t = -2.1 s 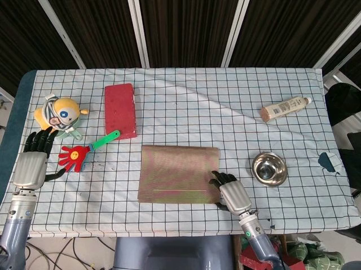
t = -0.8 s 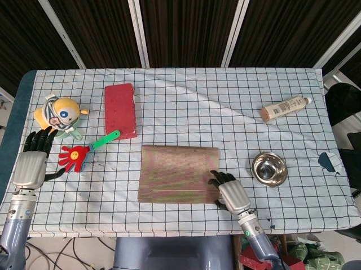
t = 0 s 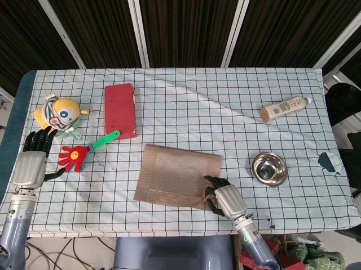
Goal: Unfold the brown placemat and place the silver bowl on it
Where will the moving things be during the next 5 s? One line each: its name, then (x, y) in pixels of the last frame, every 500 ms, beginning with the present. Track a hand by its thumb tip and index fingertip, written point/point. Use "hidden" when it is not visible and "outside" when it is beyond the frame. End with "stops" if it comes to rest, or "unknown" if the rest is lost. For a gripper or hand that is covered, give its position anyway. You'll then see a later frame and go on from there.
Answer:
brown placemat: (178, 177) (178, 178) (182, 167) (184, 153) (185, 153) (186, 152) stops
left robot hand: (64, 169)/(56, 130) (63, 167)/(54, 128) (61, 165)/(51, 126) (61, 164)/(50, 125) (61, 164)/(49, 125) (63, 166)/(53, 127) (68, 170)/(64, 132) (88, 174)/(95, 139) (125, 181)/(142, 156) (150, 189)/(167, 173) (155, 193)/(171, 177)
right robot hand: (208, 200)/(206, 194) (210, 178)/(208, 172) (215, 134)/(216, 127) (212, 110)/(219, 92) (212, 120)/(223, 84) (243, 143)/(254, 102) (287, 167)/(303, 126) (301, 177)/(319, 137) (303, 176)/(323, 137) (307, 174)/(330, 135) (308, 173)/(331, 134)

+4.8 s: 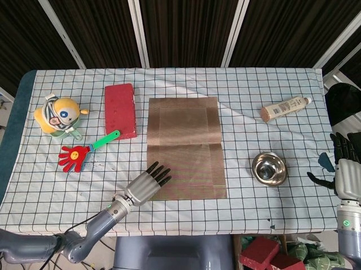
brown placemat: (186, 150) (186, 150) (186, 149) (187, 148) (187, 148) (187, 148) (187, 148) (187, 151) (185, 160) (178, 170) (164, 174)
left robot hand: (155, 192)/(170, 177) (156, 193)/(172, 178) (157, 194)/(173, 179) (159, 193)/(175, 179) (160, 192)/(172, 182) (157, 193)/(168, 181) (156, 193)/(167, 182) (158, 199)/(169, 189) (158, 210)/(169, 200) (145, 217)/(157, 207) (114, 203)/(123, 191)

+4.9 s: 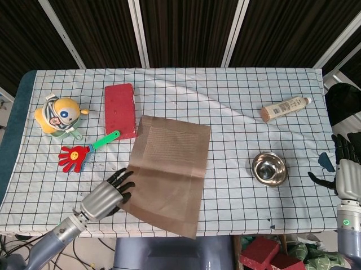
brown placemat: (168, 174) (149, 175) (141, 170) (139, 168) stops
left robot hand: (119, 208)/(130, 195) (92, 185)/(98, 173) (86, 165)/(91, 152) (91, 159)/(97, 139) (78, 166)/(80, 133) (55, 170)/(44, 134) (51, 169)/(36, 132) (52, 166)/(36, 130) stops
right robot hand: (309, 173)/(332, 136) (307, 174)/(330, 136) (306, 174)/(330, 136) (306, 175)/(329, 137) (303, 173)/(326, 134) (289, 167)/(302, 126) (251, 164)/(246, 128) (217, 164)/(198, 134) (205, 167)/(186, 141) stops

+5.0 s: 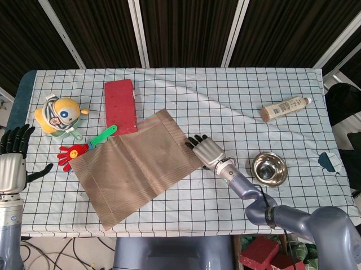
brown placemat: (136, 168) (136, 168) (136, 168) (136, 168) (138, 169) (153, 170) (163, 172) (164, 173) (170, 175) stops
left robot hand: (52, 164)/(34, 128) (52, 164)/(34, 128) (53, 165)/(35, 128) (54, 165)/(36, 128) (55, 165)/(37, 128) (57, 168)/(41, 130) (59, 169)/(44, 132) (61, 170)/(46, 133) (62, 171)/(49, 133) stops
right robot hand: (203, 167)/(186, 143) (202, 167)/(186, 144) (196, 167)/(182, 147) (194, 164)/(190, 157) (193, 165)/(191, 160) (213, 167)/(212, 162) (222, 175)/(221, 169) (222, 179)/(222, 174) (227, 185)/(227, 179) (228, 189)/(228, 183) (226, 195)/(226, 190)

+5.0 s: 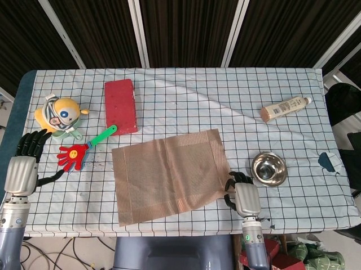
right robot hand: (226, 195)/(226, 190) (223, 200)/(223, 195) (222, 204)/(222, 199) (222, 207)/(221, 201) (221, 208)/(221, 203) (221, 212)/(221, 190) (229, 207)/(229, 172) (255, 195)/(260, 158) (270, 189)/(278, 156) (267, 188)/(275, 161) (262, 185)/(270, 164)

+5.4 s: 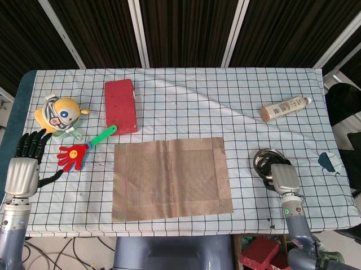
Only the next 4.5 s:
silver bowl: (270, 165) (264, 162) (245, 168) (222, 165) (187, 167) (168, 171) (166, 175) stops
right robot hand: (265, 180)/(267, 167) (262, 174)/(263, 168) (254, 172)/(252, 165) (231, 169)/(229, 162) (196, 172)/(194, 164) (175, 177)/(174, 169) (178, 180)/(178, 169) (187, 183)/(187, 167) (214, 188)/(213, 165) (278, 183)/(287, 145)

